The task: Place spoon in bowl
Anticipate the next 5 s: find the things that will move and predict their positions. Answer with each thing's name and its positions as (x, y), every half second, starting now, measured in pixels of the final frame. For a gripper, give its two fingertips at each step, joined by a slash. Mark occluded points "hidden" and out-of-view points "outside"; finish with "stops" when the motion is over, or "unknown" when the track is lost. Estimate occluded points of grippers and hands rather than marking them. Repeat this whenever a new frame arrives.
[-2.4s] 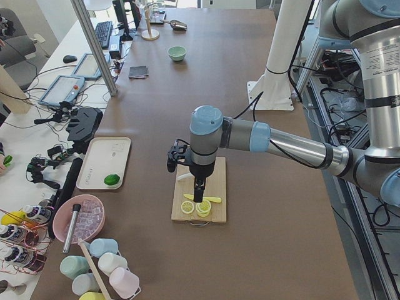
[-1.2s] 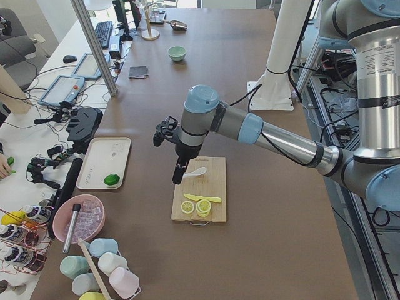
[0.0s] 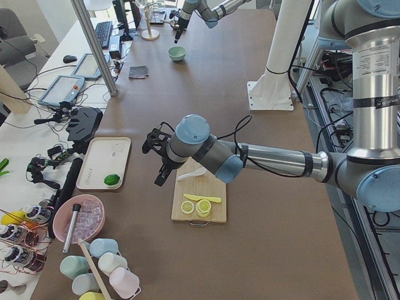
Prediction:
green bowl: (177, 53) (178, 54) (179, 55) (186, 72) (192, 87) (197, 94) stops
robot's left gripper: (158, 181)/(169, 162) (158, 181)/(169, 162) (159, 181)/(169, 162) (159, 182)/(170, 163) (160, 181)/(171, 162) (162, 181)/(172, 162) (182, 184)/(183, 164) (190, 184)/(187, 166) (188, 182)/(185, 167) (185, 182)/(182, 169) (185, 181)/(183, 171)
robot's right gripper: (176, 44)/(179, 40) (178, 52)/(181, 48) (181, 53)/(181, 53) (183, 64)/(183, 64) (198, 85)/(198, 85) (198, 89)/(200, 86) (184, 63)/(189, 58) (180, 29)/(183, 25) (184, 12)/(185, 8) stops

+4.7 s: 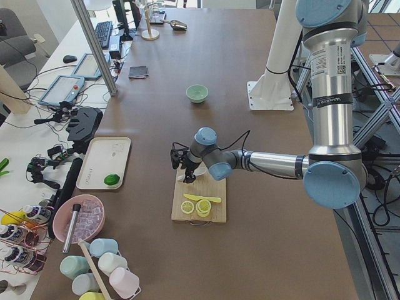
white spoon: (193, 173) (193, 170) (192, 164) (188, 131) (184, 98) (190, 95) (194, 96) stops
robot's left gripper: (185, 182)/(183, 171) (185, 180)/(184, 173) (184, 169)/(183, 166) (175, 128)/(175, 125) (179, 99)/(178, 97) (182, 94)/(181, 92) (188, 94)/(183, 83) (187, 101)/(184, 89) (173, 128)/(176, 115) (170, 177)/(179, 160) (186, 207)/(194, 187)
robot's right gripper: (185, 10)/(186, 6) (185, 10)/(186, 6) (185, 10)/(186, 6) (189, 11)/(190, 7) (195, 8)/(195, 3) (199, 5)/(199, 0) (200, 5)/(199, 0) (204, 7)/(204, 2) (207, 7)/(207, 2) stops

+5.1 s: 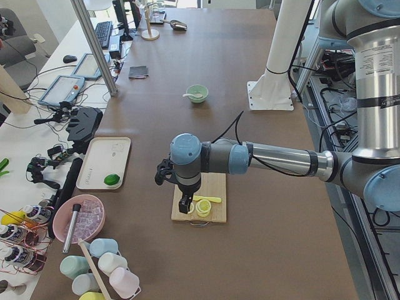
robot's left gripper: (189, 212)/(196, 190) (194, 224)/(200, 201) (193, 223)/(199, 200) (193, 222)/(199, 199) (192, 222)/(198, 199) (191, 221)/(197, 199) stops

